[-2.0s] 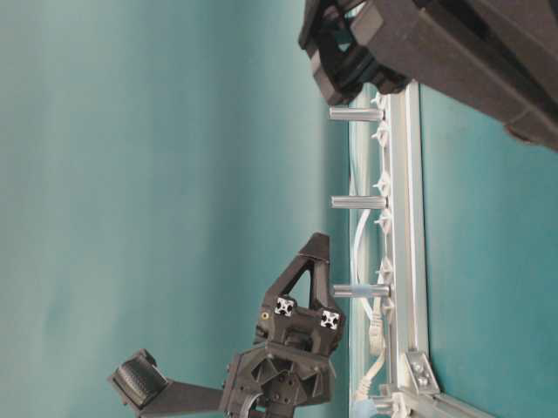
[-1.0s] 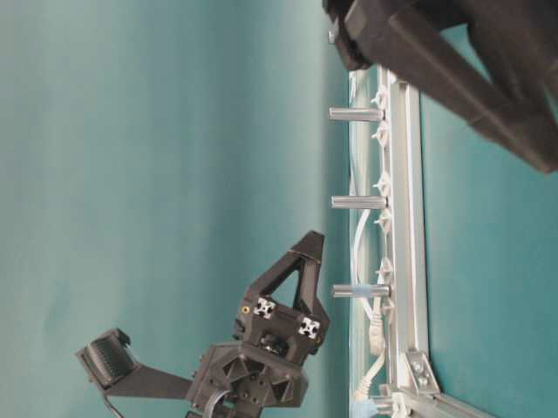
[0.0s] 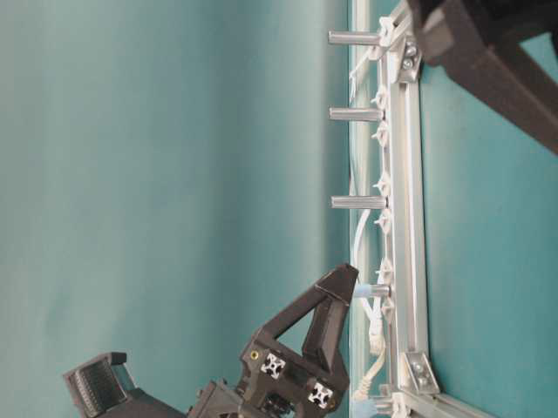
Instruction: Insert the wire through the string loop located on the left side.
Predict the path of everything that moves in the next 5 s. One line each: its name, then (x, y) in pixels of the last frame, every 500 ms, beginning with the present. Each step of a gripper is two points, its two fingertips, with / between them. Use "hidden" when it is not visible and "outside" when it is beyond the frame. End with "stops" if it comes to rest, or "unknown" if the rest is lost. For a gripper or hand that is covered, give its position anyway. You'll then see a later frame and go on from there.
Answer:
left gripper: (353, 266)/(349, 268) (361, 271)/(356, 273) (373, 278)/(368, 280) (377, 279)/(371, 281) (381, 280)/(375, 282) (382, 280)/(376, 282) (383, 280)/(377, 282) (384, 280)/(378, 282) (383, 280)/(377, 282) (380, 280)/(374, 282) (378, 280)/(372, 281)
right gripper: (556, 169)/(556, 172) (556, 172)/(556, 176) (556, 170)/(556, 174) (556, 178)/(556, 183) outside outside outside outside outside (556, 135)/(556, 143) (556, 142)/(556, 149)

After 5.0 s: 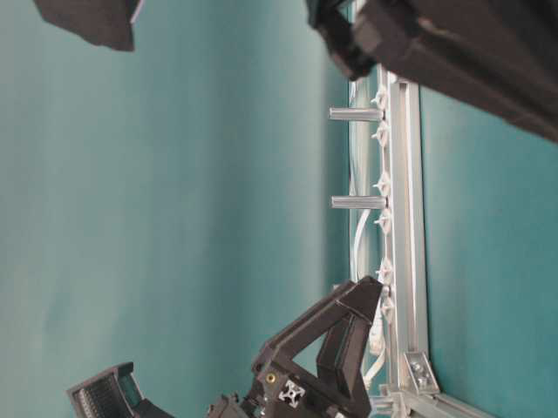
black USB cable: hidden hidden (556, 215) (545, 217) (535, 218) (535, 218) (535, 218) (534, 219) (539, 288) (544, 342) (531, 373)
left gripper: (378, 280)/(372, 281) (381, 281)/(375, 283) (389, 285)/(377, 286) (381, 313)/(363, 311) (375, 343)/(351, 336) (383, 380)/(359, 364) (395, 402)/(370, 381) (395, 402)/(370, 381) (394, 405)/(370, 384) (412, 416)/(390, 405) outside
right gripper: (556, 143)/(556, 150) (556, 144)/(556, 152) (556, 147)/(553, 156) (549, 150)/(533, 161) (541, 152)/(518, 165) (541, 152)/(518, 165) (541, 152)/(518, 166) (541, 153)/(517, 167) (546, 220)/(524, 233) (553, 275)/(530, 286) (540, 312)/(516, 322)

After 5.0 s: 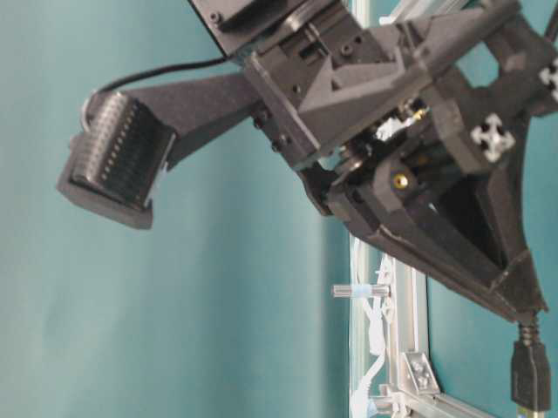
black USB cable: (531, 373) (538, 386) (548, 401) hidden hidden hidden hidden hidden hidden hidden hidden
right gripper: (540, 313)/(516, 322) (548, 339)/(524, 348) (555, 370)/(536, 377) (556, 393)/(541, 398) (556, 407)/(538, 409) (556, 416)/(536, 416) stops

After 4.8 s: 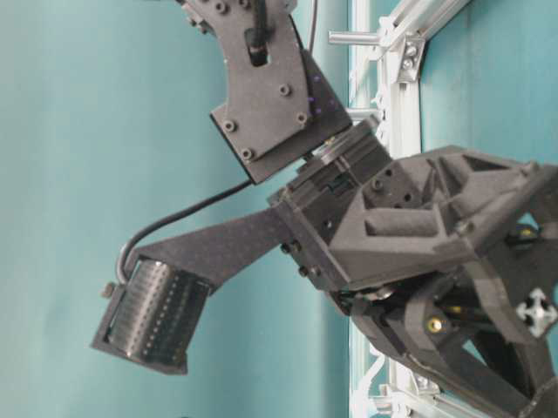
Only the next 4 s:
right gripper: (556, 416)/(534, 416) (556, 416)/(533, 416) (556, 416)/(532, 416) (556, 416)/(521, 416) (556, 416)/(511, 416) stops

